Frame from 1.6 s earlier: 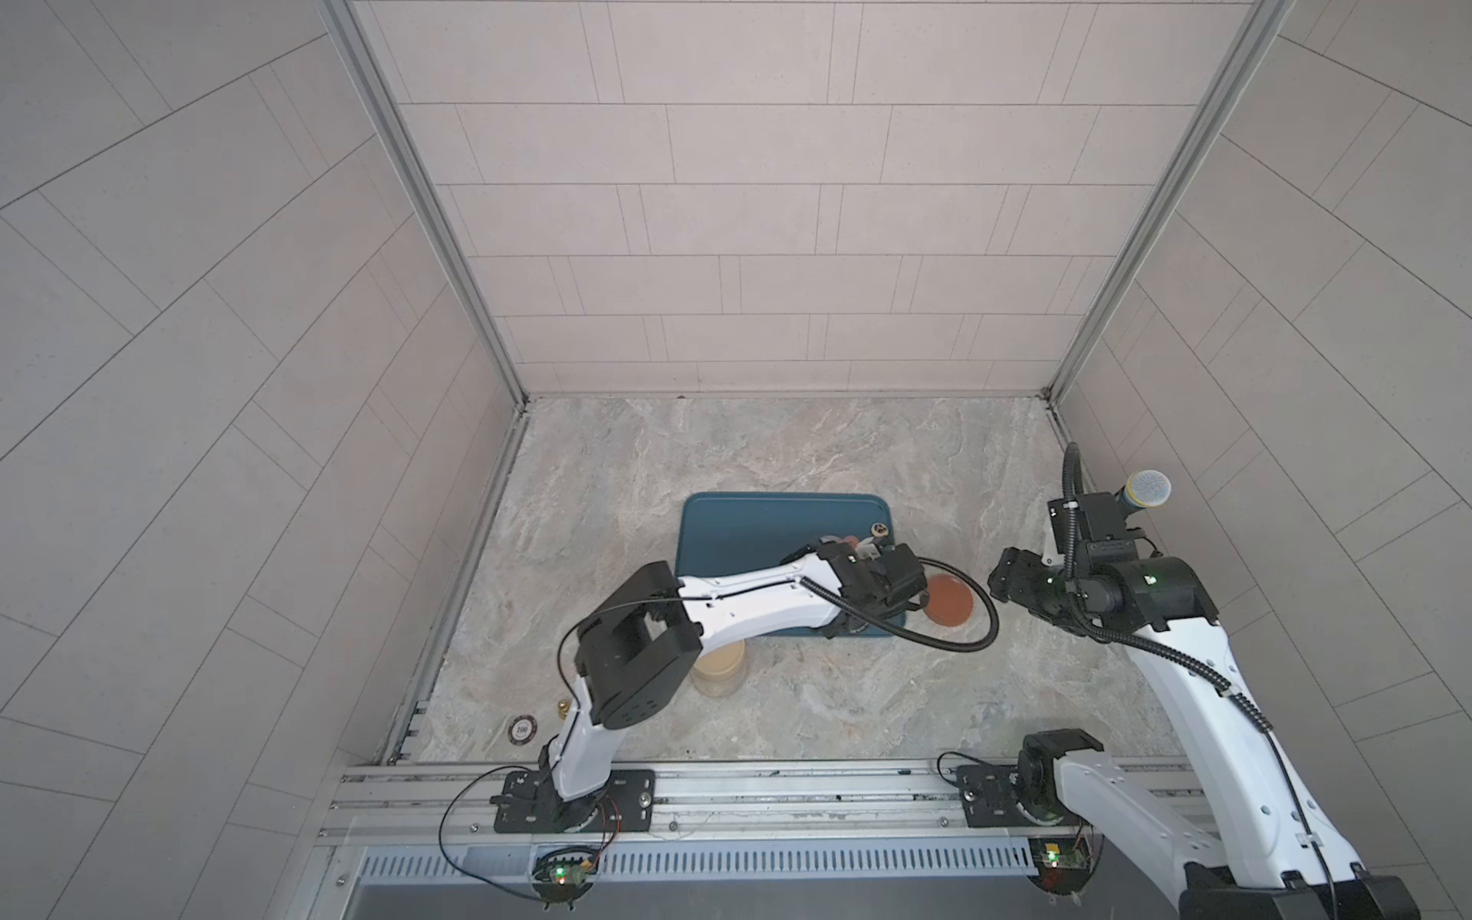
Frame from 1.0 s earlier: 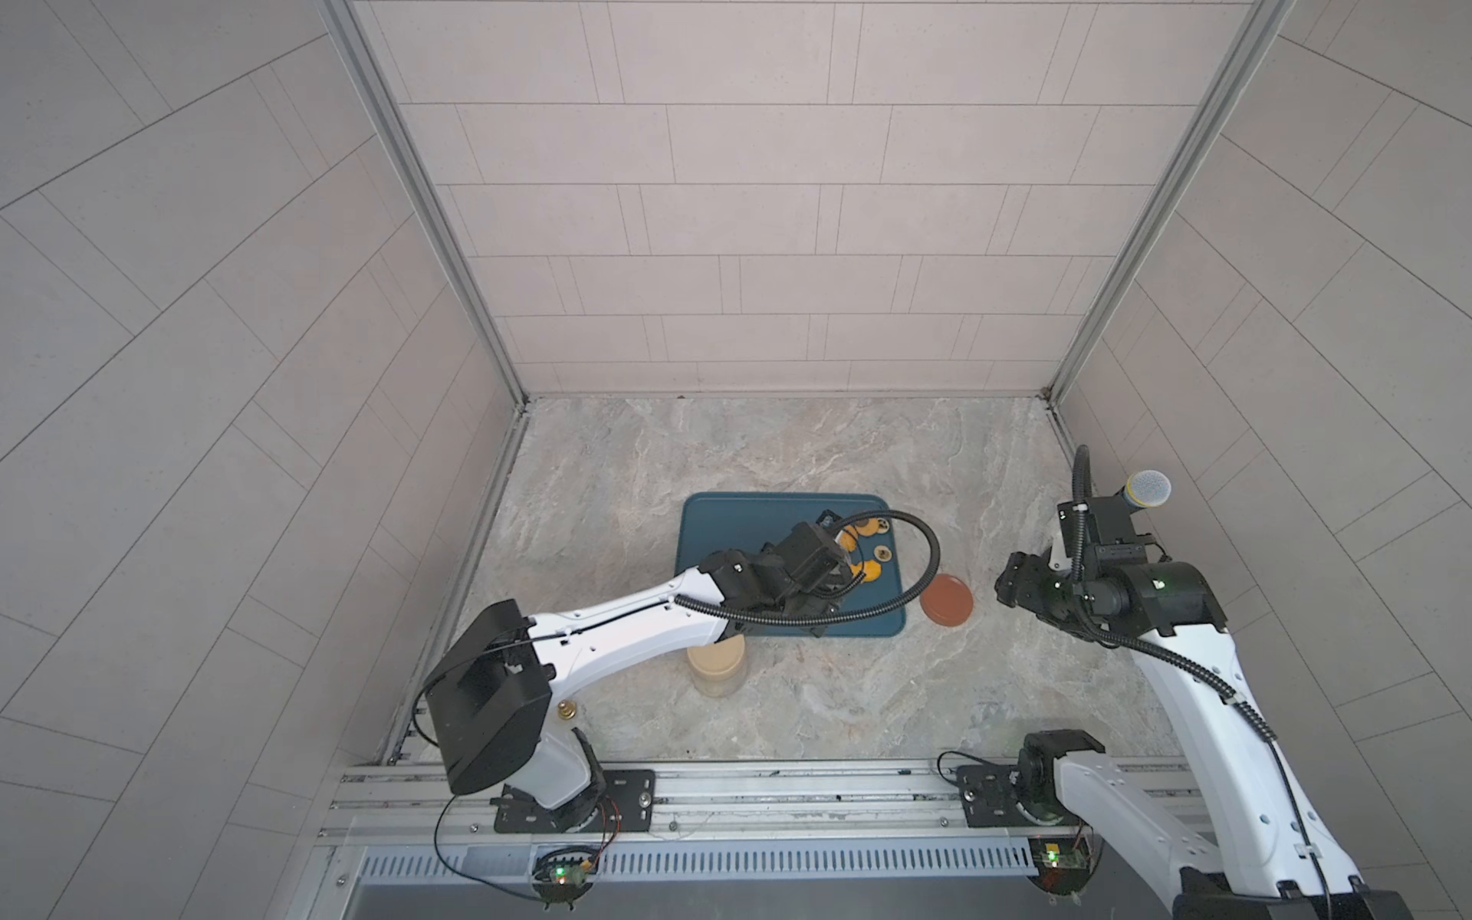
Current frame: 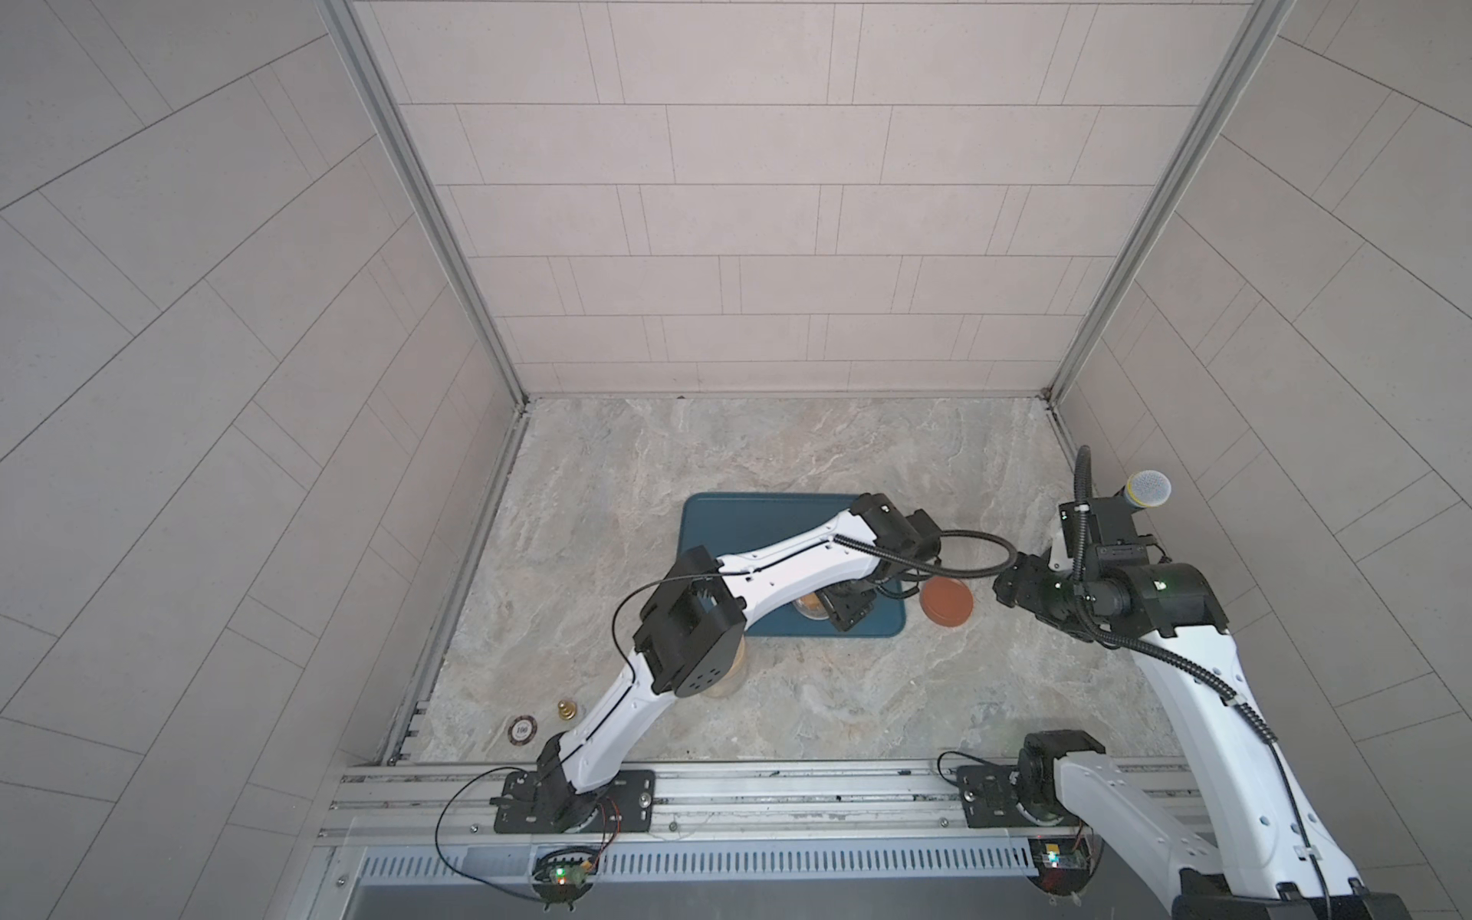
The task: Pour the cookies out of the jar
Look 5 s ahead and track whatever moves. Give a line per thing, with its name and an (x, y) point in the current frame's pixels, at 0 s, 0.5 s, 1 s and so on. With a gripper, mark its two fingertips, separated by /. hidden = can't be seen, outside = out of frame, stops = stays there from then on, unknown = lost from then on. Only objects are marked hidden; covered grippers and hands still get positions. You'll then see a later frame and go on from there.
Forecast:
clear plastic jar: (821, 600) (839, 586) (857, 573) (858, 583) (846, 585) (846, 588) (864, 563) (803, 543) stops
left gripper: (833, 626)/(826, 577) (843, 616)/(849, 564) (854, 606)/(873, 552) (847, 619)/(873, 555) (830, 617)/(863, 551) (827, 618)/(862, 553) (856, 581)/(894, 538) (828, 569)/(787, 534) (829, 571)/(775, 534) (834, 580)/(781, 537) (837, 594)/(787, 543)
right gripper: (996, 596)/(1010, 559) (997, 597)/(1011, 560) (998, 598)/(1012, 561) (998, 601)/(1012, 564) (998, 601)/(1012, 564) (996, 598)/(1010, 562) (984, 584)/(1000, 557) (946, 534)/(964, 521) (882, 542)/(901, 529) (830, 555)/(850, 539) (798, 559)/(819, 540)

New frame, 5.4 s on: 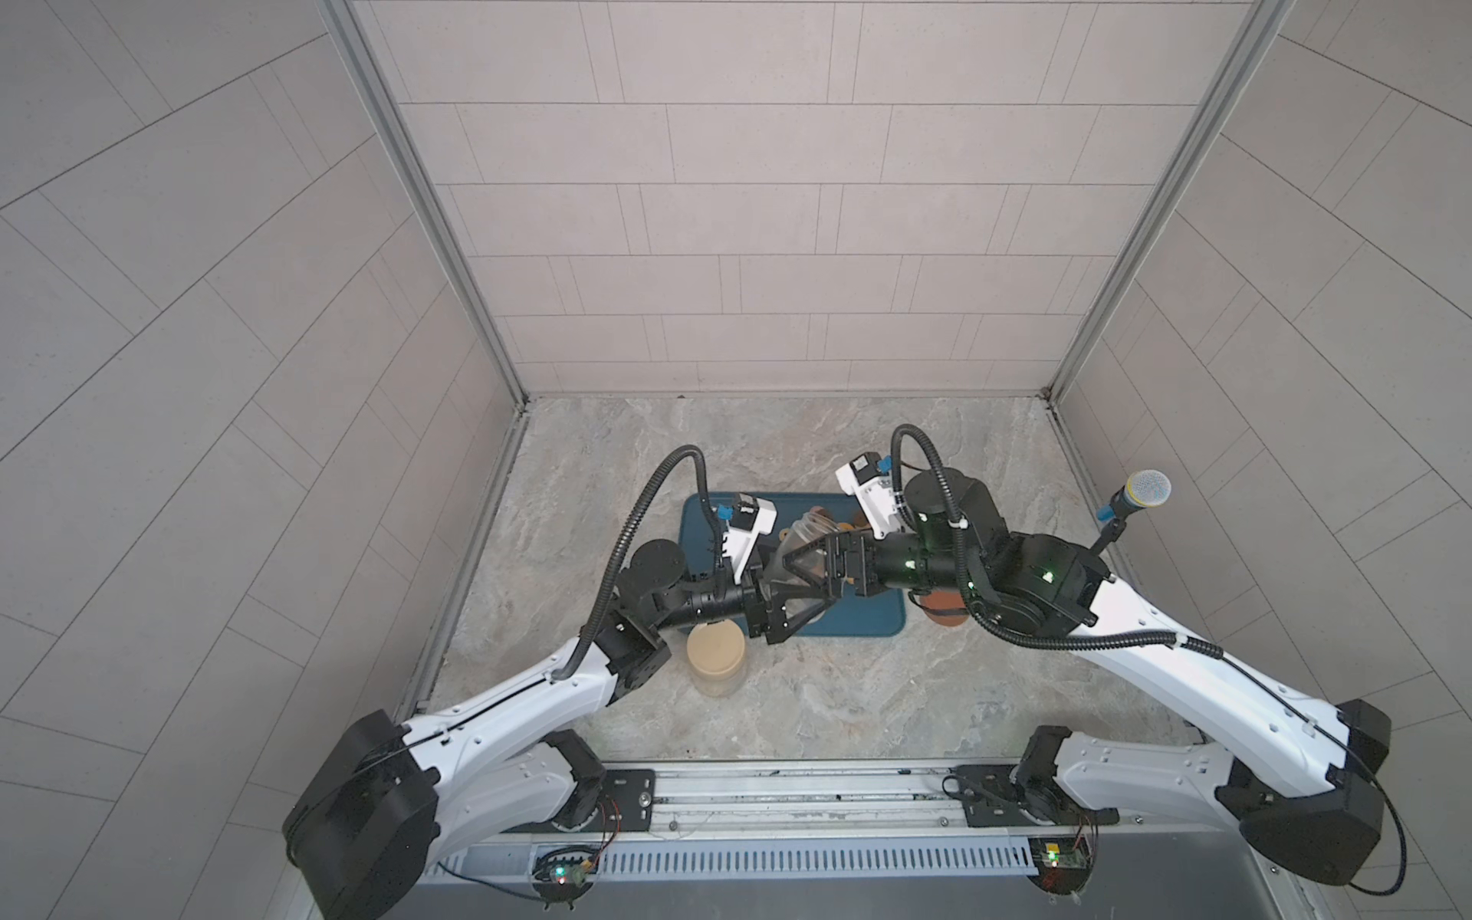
clear plastic jar: (807, 547) (807, 547) hidden hidden hidden hidden hidden hidden (899, 688) stops
left gripper: (835, 596)/(787, 545) (837, 596)/(787, 545) (776, 574)/(752, 527) (724, 558)/(721, 515) (709, 567)/(704, 526) (699, 575)/(693, 533) (685, 584)/(674, 542) (671, 593)/(655, 552) (658, 604)/(636, 563) (646, 621)/(621, 582) (648, 622)/(622, 583)
right gripper: (782, 561)/(805, 538) (780, 559)/(803, 538) (854, 609)/(859, 574) (903, 653)/(894, 607) (861, 670)/(854, 627) (856, 673)/(851, 631) (826, 679)/(814, 637) (795, 685)/(777, 642) (760, 693)/(737, 650) (706, 708)/(683, 667) (705, 704)/(682, 664)

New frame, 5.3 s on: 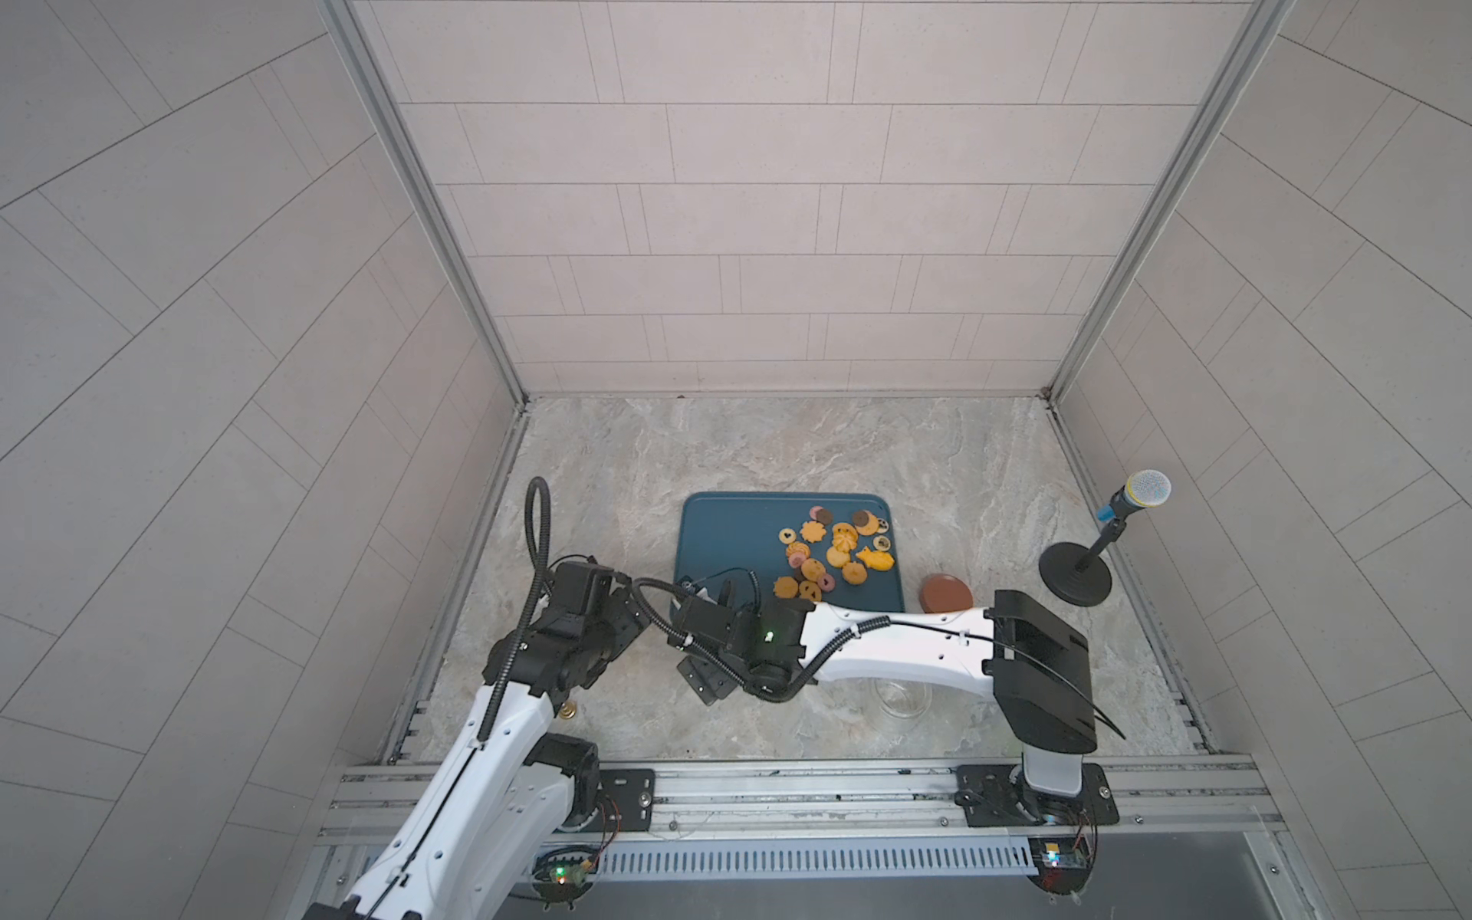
clear jar with cookies: hidden hidden (820, 576) (818, 573) (815, 569) (803, 583) (787, 586) (775, 582) (773, 582) (766, 567) (759, 559)
tan jar lid: hidden hidden (830, 565) (829, 556) (828, 547) (817, 558) (806, 565) (798, 561) (796, 561) (785, 542) (774, 534)
left gripper: (649, 623)/(623, 584) (669, 599)/(648, 562) (704, 572)/(687, 539) (734, 591)/(700, 561) (763, 609)/(712, 583) (782, 618)/(727, 590) (799, 616)/(745, 578) (791, 612)/(741, 568) (791, 614)/(741, 568) (791, 599)/(736, 557) (785, 592)/(730, 552)
right gripper: (704, 701)/(681, 662) (761, 658)/(740, 614) (818, 597)/(804, 550) (815, 580)/(807, 537) (813, 563)/(811, 523) (793, 571)/(801, 530) (774, 576)/(790, 537) (754, 566)/(779, 531) (752, 564)/(777, 529) (765, 536)/(782, 503) (759, 525)/(776, 495)

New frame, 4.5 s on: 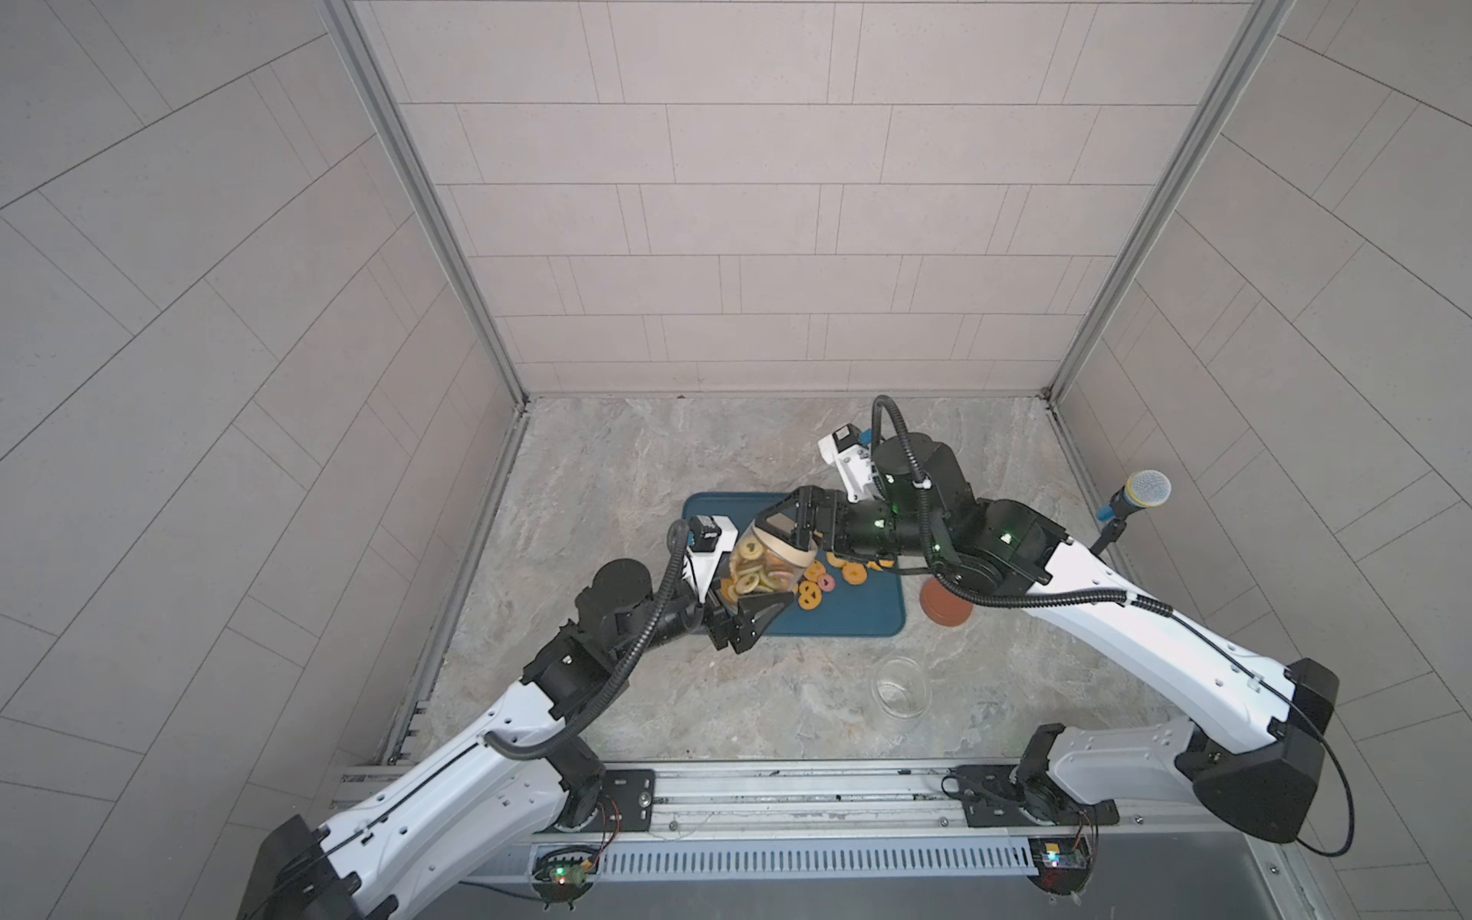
clear jar with cookies: (766, 566) (759, 559) (752, 559) (761, 554) (750, 548) (732, 546) (743, 562) stops
tan jar lid: (784, 540) (773, 534) (766, 534) (770, 527) (758, 516) (742, 518) (757, 536) stops
left gripper: (791, 598)/(736, 557) (784, 591)/(729, 552) (782, 589)/(725, 552) (787, 580)/(731, 547) (780, 568)/(722, 539) (756, 571)/(704, 537) (767, 587)/(715, 546) stops
right gripper: (766, 534)/(782, 501) (759, 524)/(775, 495) (741, 527)/(759, 495) (738, 517)/(761, 495) (748, 503)/(772, 486) (762, 501)/(784, 483) (738, 519)/(762, 492) (725, 524)/(752, 497) stops

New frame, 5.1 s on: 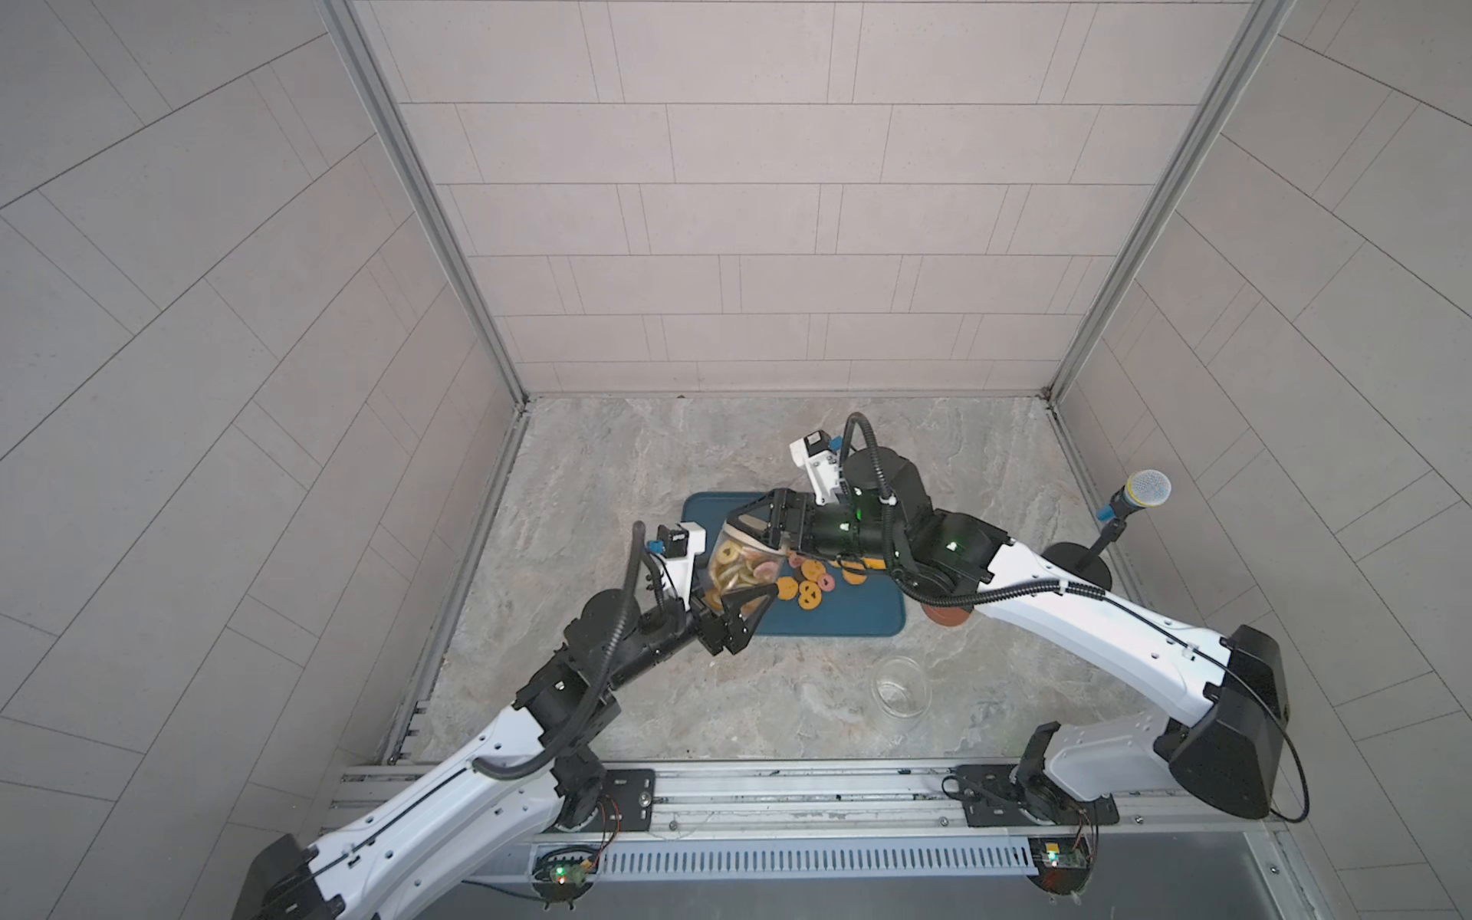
clear jar with cookies: (745, 563) (766, 552) (738, 540) (741, 567) (740, 574) (736, 574) (741, 566) (728, 555) (716, 545) (697, 536) (687, 536)
tan jar lid: (757, 536) (773, 517) (747, 511) (757, 540) (755, 545) (750, 544) (752, 536) (795, 558) (838, 580) hidden hidden
left gripper: (777, 589)/(718, 554) (787, 573)/(734, 550) (770, 568)/(708, 538) (770, 594)/(713, 556) (768, 598)/(712, 560) (767, 597)/(709, 560) (775, 591)/(713, 557) (764, 579)/(700, 550) (752, 566)/(688, 544) (732, 549)/(671, 536) (724, 545)/(660, 536)
right gripper: (725, 522)/(752, 501) (770, 485)/(789, 478) (803, 492)/(823, 481) (754, 519)/(776, 495) (731, 525)/(757, 499) (718, 525)/(746, 501) (720, 522)/(747, 501) (763, 549)/(789, 529) (806, 576)/(831, 556) (804, 684)/(783, 642) (773, 704)/(750, 663)

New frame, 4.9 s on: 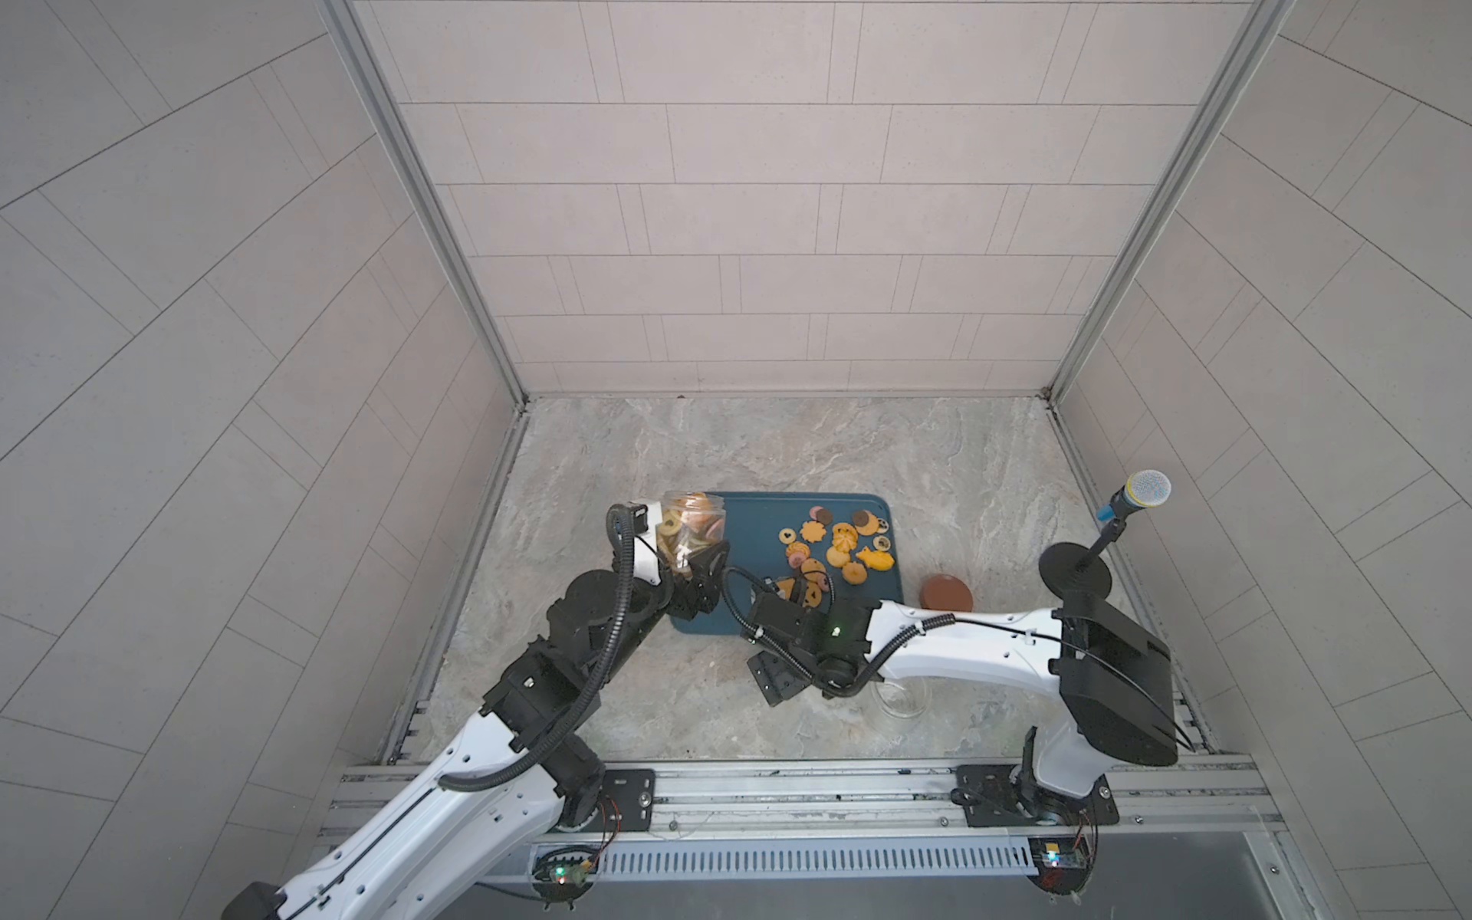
clear jar with cookies: (688, 536) (685, 536) (685, 536) (681, 543) (678, 552) (694, 570) (712, 576) (716, 574) (718, 580) (722, 579) (728, 566)
left gripper: (725, 545)/(660, 536) (722, 545)/(658, 536) (722, 547)/(658, 536) (718, 552)/(653, 543) (713, 561)/(651, 552) (726, 584)/(667, 571) (743, 591)/(686, 573) (740, 593)/(694, 562) (723, 613)/(713, 556) (719, 621)/(723, 548) (735, 609)/(721, 538)
right gripper: (773, 704)/(750, 662) (775, 706)/(752, 665) (773, 706)/(750, 665) (770, 708)/(750, 665) (823, 651)/(812, 605) (882, 612)/(874, 566) (908, 614)/(902, 565) (916, 614)/(912, 564) stops

